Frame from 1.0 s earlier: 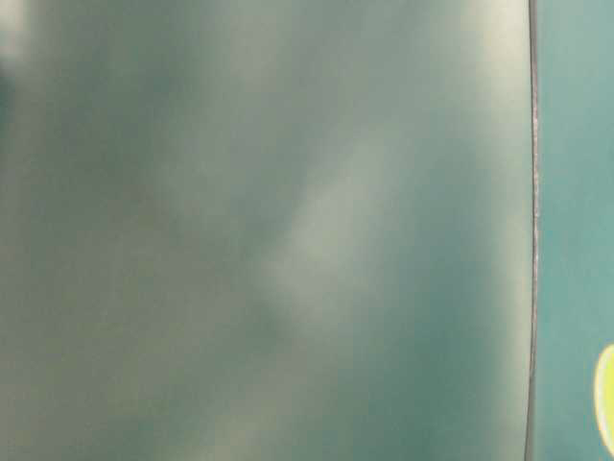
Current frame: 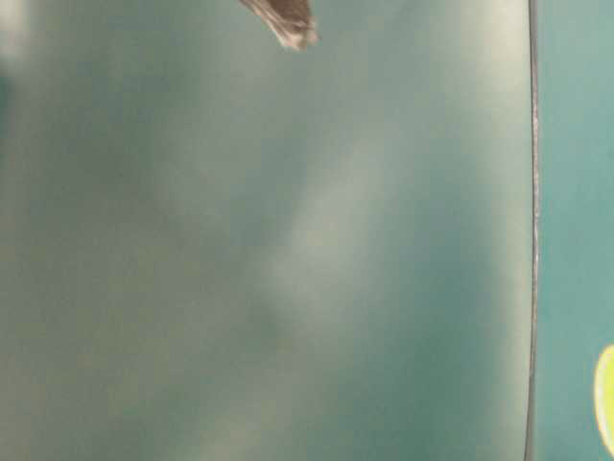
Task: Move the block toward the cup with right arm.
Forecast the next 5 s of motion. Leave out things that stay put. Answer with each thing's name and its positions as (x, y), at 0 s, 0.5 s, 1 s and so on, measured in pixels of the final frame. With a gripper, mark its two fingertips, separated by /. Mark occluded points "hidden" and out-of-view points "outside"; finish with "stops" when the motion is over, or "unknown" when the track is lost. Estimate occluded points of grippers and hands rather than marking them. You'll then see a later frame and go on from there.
orange block: hidden hidden hidden hidden hidden hidden hidden (499, 353) (462, 405) (462, 409) (467, 404)
robot gripper: (313, 37)/(297, 45) (438, 89)/(419, 111) (602, 131)/(573, 140) outside outside outside outside (515, 358)/(505, 351) (475, 416)/(469, 401) (476, 420)/(470, 405) (480, 415)/(474, 401)

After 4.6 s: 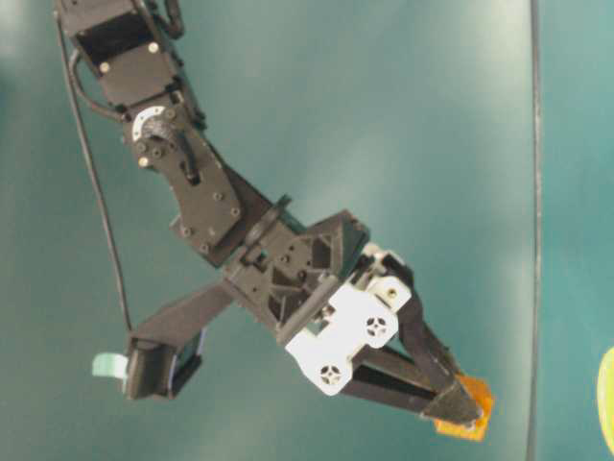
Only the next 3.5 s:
orange block: (464, 407) (468, 403) (471, 399) (474, 396) stops
robot gripper: (478, 419)/(472, 403) (481, 415)/(475, 400) (484, 410)/(478, 396) (487, 406)/(481, 393) stops

